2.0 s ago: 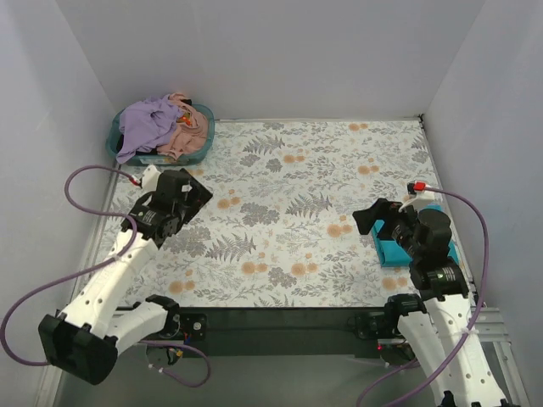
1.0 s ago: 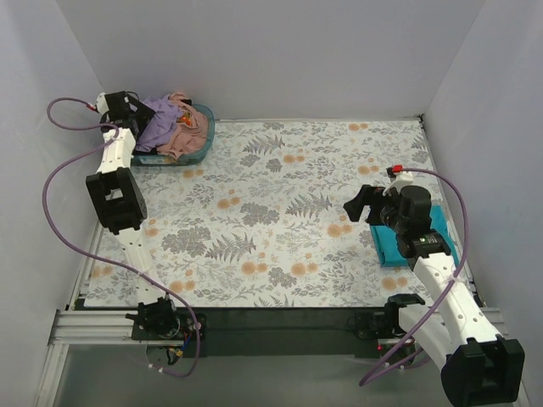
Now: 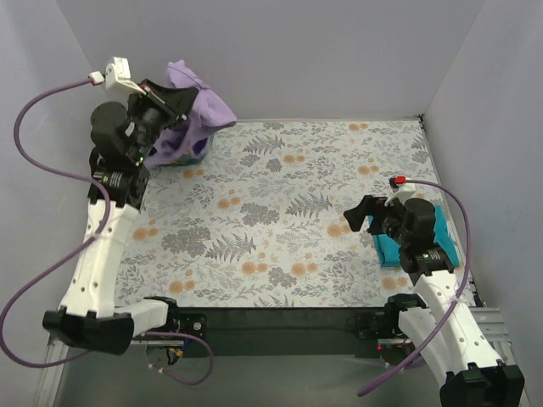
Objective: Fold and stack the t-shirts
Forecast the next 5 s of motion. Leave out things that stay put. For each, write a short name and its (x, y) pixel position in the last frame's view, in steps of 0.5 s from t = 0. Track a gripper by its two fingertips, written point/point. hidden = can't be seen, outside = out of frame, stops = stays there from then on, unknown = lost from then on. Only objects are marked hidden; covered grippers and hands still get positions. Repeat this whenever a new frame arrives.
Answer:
purple t-shirt: (185, 116) (278, 216) (285, 241) (286, 241) (288, 234) (281, 190) (285, 228) (288, 250) stops
robot's left gripper: (191, 88)/(192, 87) (245, 135)/(246, 135) (237, 218)/(238, 217) (232, 217)/(233, 216) (227, 186)/(229, 185) (181, 154)/(182, 154) (198, 205)/(220, 182) (207, 233)/(228, 212) (215, 236)/(234, 220) (219, 227)/(223, 224) (214, 228)/(216, 228)
robot's right gripper: (345, 212)/(369, 210) (347, 219)/(371, 219) (323, 257)/(346, 253) (325, 274)/(326, 273) (332, 227)/(332, 227) (379, 190)/(379, 190) (335, 225)/(367, 220) (326, 254)/(356, 251) (320, 261)/(342, 262) (317, 258)/(326, 259) (322, 249)/(322, 249)

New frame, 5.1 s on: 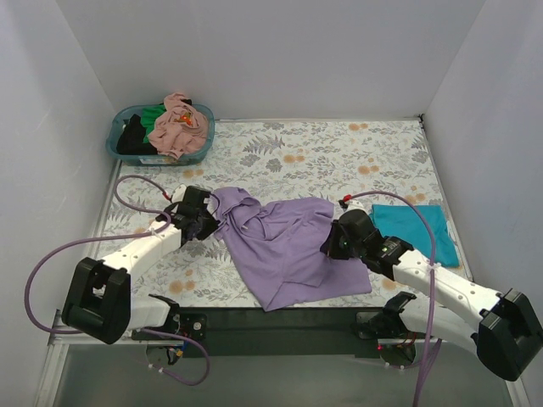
purple t-shirt: (288, 250) (288, 250) (293, 248) (290, 223) (271, 198) (272, 231) (279, 205) (284, 183) (284, 184) (284, 220) (284, 220)
robot's left gripper: (214, 228)/(215, 227) (213, 218)/(230, 207) (219, 210)/(221, 209) (199, 156)/(201, 155) (73, 140)/(73, 139) (152, 96)/(153, 94) (192, 177)/(212, 158) (204, 199)/(226, 180) (211, 237)/(233, 219) (235, 291)/(259, 274) (245, 294)/(276, 286)
robot's right gripper: (322, 248)/(322, 248) (323, 249)/(323, 249) (328, 245)/(328, 245) (355, 187)/(355, 187) (483, 153)/(483, 153) (425, 94)/(425, 94) (353, 146)/(380, 144) (322, 191)/(348, 188) (313, 235)/(338, 233) (322, 258)/(345, 258) (328, 258)/(353, 259)

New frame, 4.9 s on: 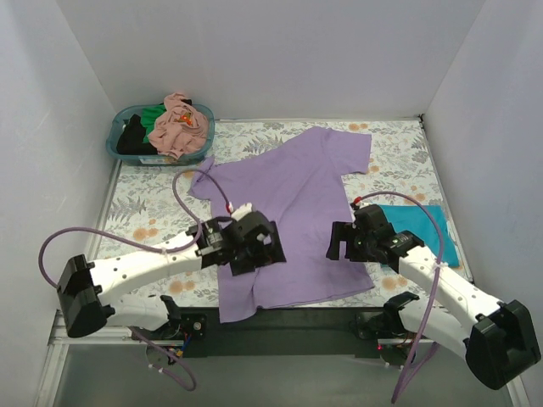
purple t-shirt: (284, 220) (284, 220) (289, 214) (298, 207) (300, 206) (293, 200) (276, 186) stops
robot's left gripper: (253, 269)/(284, 259) (223, 200)/(247, 186) (220, 212)/(241, 195) (276, 243)/(299, 228) (258, 226)/(284, 212) (252, 216)/(276, 201) (230, 192)/(251, 175) (197, 215)/(218, 193) (178, 253)/(195, 228) (182, 240)/(193, 225) (190, 228)/(191, 227)
robot's right gripper: (327, 255)/(353, 256) (322, 250)/(348, 253) (316, 207)/(341, 209) (295, 151)/(316, 149) (318, 167)/(343, 166) (326, 225)/(351, 228) (307, 191)/(330, 194) (328, 197)/(354, 201) (336, 219)/(362, 224) (337, 224)/(363, 229) (341, 228)/(367, 234)

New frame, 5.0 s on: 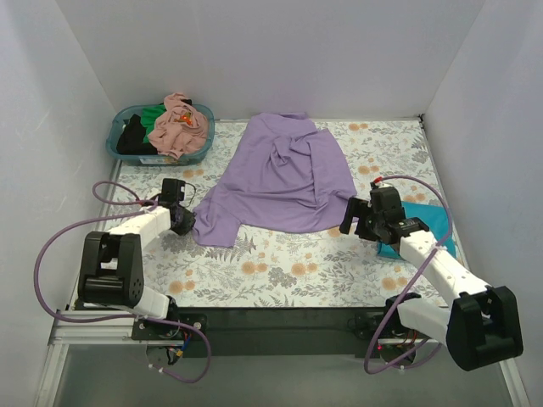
purple t-shirt: (275, 184) (275, 184) (275, 183) (273, 165) (254, 173) (229, 238) (258, 233) (267, 229) (268, 228) (268, 232) (268, 240)
robot's left gripper: (190, 228)/(191, 227) (190, 233)/(191, 232) (189, 232)/(190, 231) (185, 206)/(186, 205) (135, 127)/(136, 125) outside (94, 71)/(95, 70) (188, 124)/(190, 123) (201, 127)/(203, 126) (197, 139)/(198, 139) (187, 171)/(188, 169)
robot's right gripper: (341, 228)/(367, 234) (348, 211)/(371, 217) (350, 213)/(364, 217) (360, 203)/(360, 203) (411, 136)/(411, 136) (487, 151)/(487, 151) (434, 146)/(434, 146) (374, 172)/(374, 172) (366, 152)/(366, 152) (368, 160)/(368, 160) (373, 171)/(373, 171)

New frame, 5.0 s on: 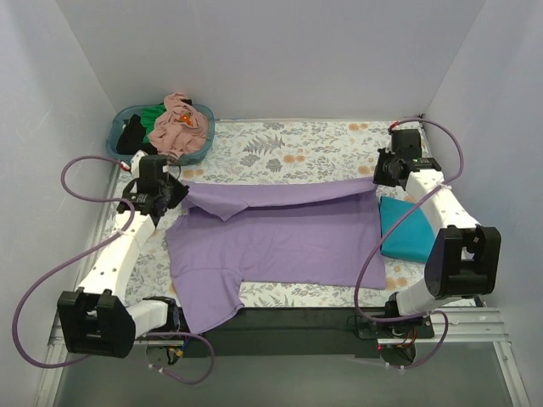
robot's left gripper: (184, 191)/(186, 189) (186, 213)/(187, 212) (189, 224)/(190, 222) (191, 217)/(192, 216) (199, 194)/(200, 192) (203, 195)/(204, 194) (203, 196)/(204, 195) (203, 198)/(204, 196) (199, 214)/(200, 213) (197, 236)/(198, 234) (192, 252)/(195, 247)
robot's right gripper: (376, 180)/(376, 180) (377, 195)/(377, 195) (372, 212)/(372, 212) (344, 203)/(371, 202) (289, 227)/(310, 215) (225, 238)/(238, 224) (223, 232)/(228, 226) (226, 229)/(226, 229) (230, 237)/(230, 237) (240, 246)/(240, 246) (242, 253)/(246, 247)

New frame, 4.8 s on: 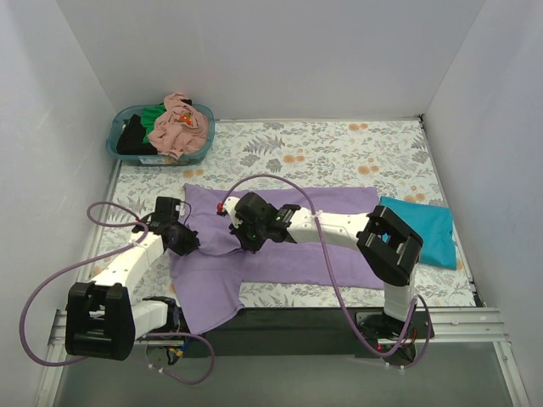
purple t-shirt: (268, 242) (268, 243) (268, 243) (268, 243) (264, 231) (262, 226) stops
robot's left gripper: (197, 246)/(198, 245) (184, 253)/(196, 237) (192, 217)/(205, 198) (198, 205)/(212, 188) (193, 188)/(206, 172) (191, 182)/(204, 166) (178, 199)/(192, 178) (181, 262)/(198, 236) (195, 295)/(217, 272) (189, 301)/(207, 284) (196, 295)/(207, 285)
robot's right gripper: (243, 248)/(243, 248) (240, 260)/(256, 240) (299, 210)/(324, 203) (329, 206)/(353, 205) (318, 187)/(342, 187) (317, 181)/(340, 181) (327, 203)/(352, 204) (331, 219)/(356, 222) (332, 221)/(357, 224) (333, 226)/(358, 229) (338, 223)/(363, 227)

